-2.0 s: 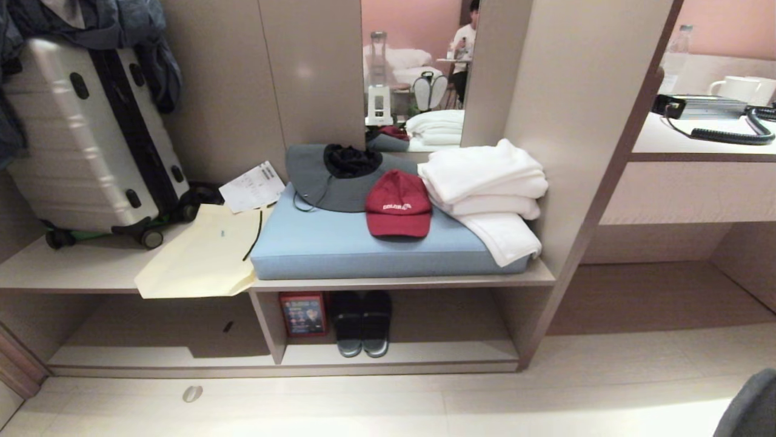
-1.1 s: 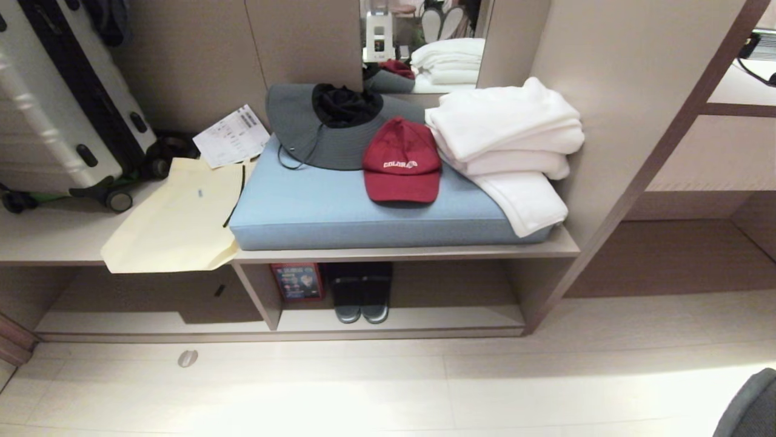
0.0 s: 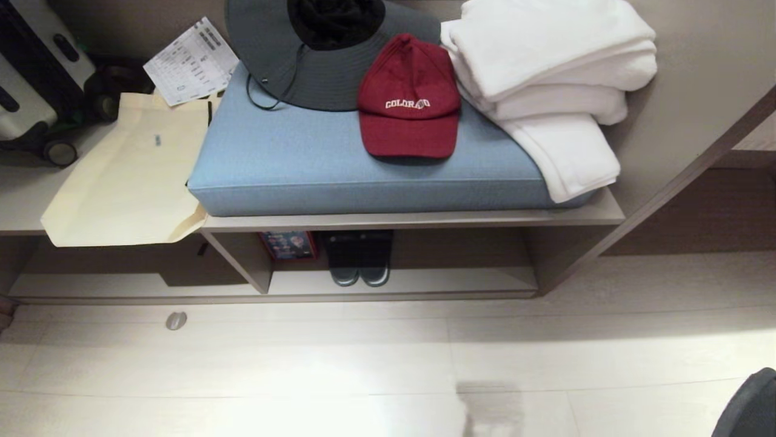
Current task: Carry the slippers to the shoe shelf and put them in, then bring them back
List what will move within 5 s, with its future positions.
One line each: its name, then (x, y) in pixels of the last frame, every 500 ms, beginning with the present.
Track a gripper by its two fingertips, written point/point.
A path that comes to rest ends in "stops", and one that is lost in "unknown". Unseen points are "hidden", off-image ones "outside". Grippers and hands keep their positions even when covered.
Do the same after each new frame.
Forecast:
dark slipper: (761, 422) (761, 422) (761, 422) (761, 422) (761, 422) (761, 422) (761, 422) hidden (771, 391) (677, 294) (612, 217)
dark slipper: hidden hidden hidden hidden hidden hidden hidden hidden hidden (713, 226) (689, 200)
robot's right gripper: outside outside outside outside outside outside outside outside outside (689, 248)/(692, 247) (635, 200)/(638, 199)

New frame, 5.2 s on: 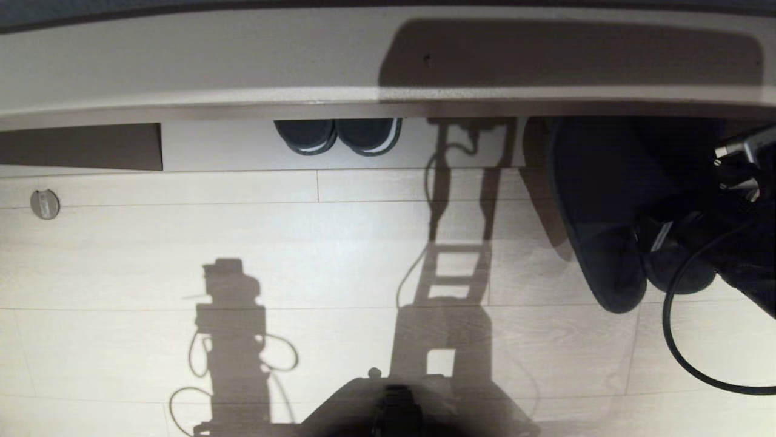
dark slipper: (599, 197) (586, 158) (573, 121) (562, 102) (558, 100) (555, 107) (555, 135) (555, 164) (559, 147) (565, 118) (561, 124)
dark slipper: (674, 185) (652, 147) (631, 113) (620, 98) (617, 96) (619, 97) (626, 98) (633, 99) (636, 96) stops
robot's right gripper: (629, 175)/(631, 174) (616, 131)/(619, 130) (605, 80)/(607, 79) (599, 59)/(601, 58) (587, 55)/(603, 52) (573, 58)/(623, 47) (576, 88)/(640, 72) (581, 136)/(652, 114) (583, 118)/(658, 98) (587, 71)/(666, 55) (588, 70)/(668, 56)

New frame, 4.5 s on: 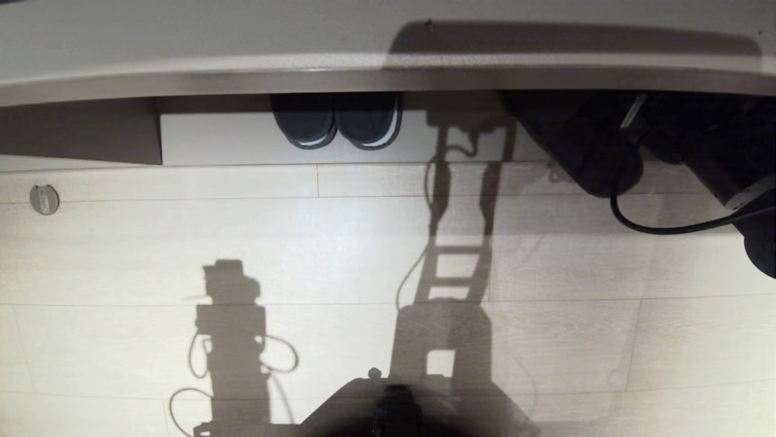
dark slipper: (565, 117) (561, 124) (556, 132) stops
robot's right gripper: (587, 68)/(667, 52) (587, 71)/(668, 58) (581, 111)/(658, 96) (577, 133)/(652, 118) (574, 132)/(648, 121) (581, 151)/(656, 138) (591, 216)/(633, 203) (588, 269)/(589, 269) (563, 234)/(565, 233) (551, 242)/(552, 241) (544, 235)/(545, 234)

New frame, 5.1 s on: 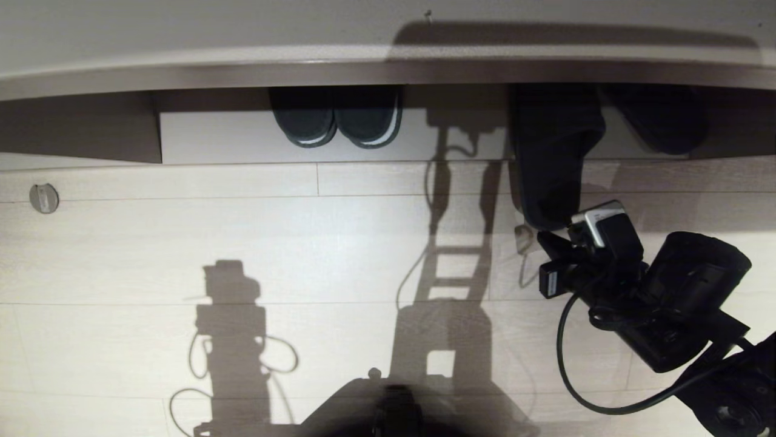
dark slipper: (553, 135) (553, 119) (552, 110) (553, 103) stops
robot's right gripper: (543, 234)/(545, 233) (553, 213)/(554, 212) (553, 202)/(555, 202) (560, 188)/(562, 187) (565, 192)/(567, 191) (600, 207)/(602, 207) (673, 237)/(676, 236) outside outside outside outside

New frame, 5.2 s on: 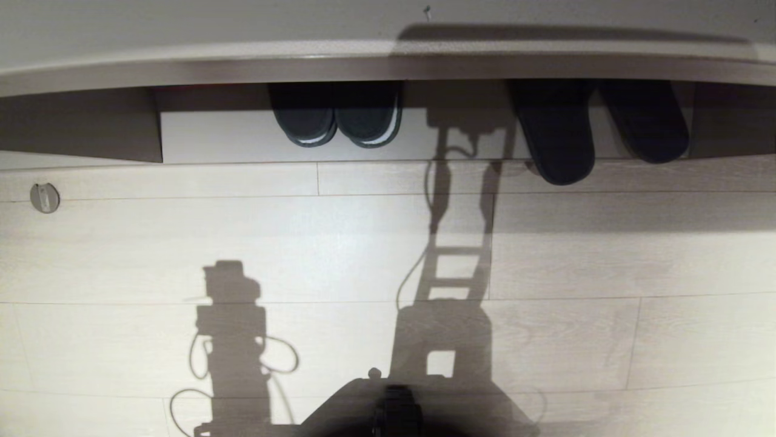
dark slipper: (553, 102) (553, 102) (553, 102) (553, 102) (553, 102) (553, 102) (553, 102) (553, 101) (556, 94) (566, 98) (595, 150)
dark slipper: (638, 90) (638, 90) (638, 90) (638, 90) (638, 90) (638, 90) (638, 90) (637, 90) (625, 85) (627, 93) (667, 145)
robot's right gripper: outside outside outside (662, 206)/(669, 203) (628, 184)/(681, 160) (610, 135)/(683, 114) (582, 99)/(654, 85) (569, 63)/(640, 54) (569, 53)/(608, 50) (591, 48)/(594, 48) (606, 99)/(609, 98)

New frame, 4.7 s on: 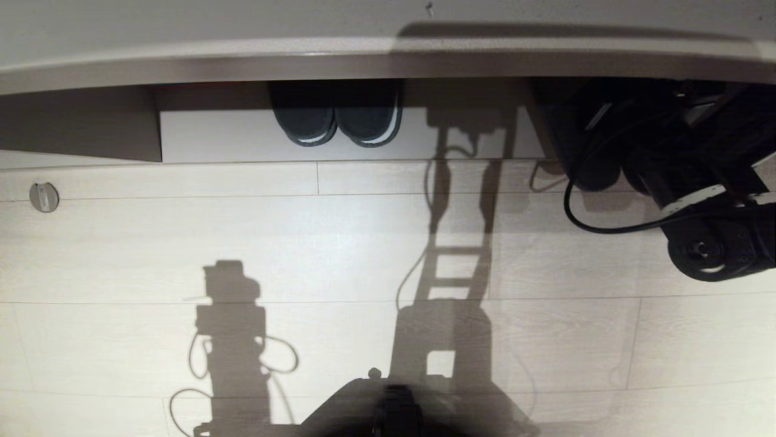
dark slipper: (575, 107) (613, 188) (703, 282) (759, 339) (718, 413) (716, 422) stops
dark slipper: (635, 104) (696, 181) (764, 237) hidden (772, 388) (771, 402) stops
robot's right gripper: (595, 61)/(598, 60) (626, 145)/(629, 145) (723, 238)/(726, 237) outside outside outside stops

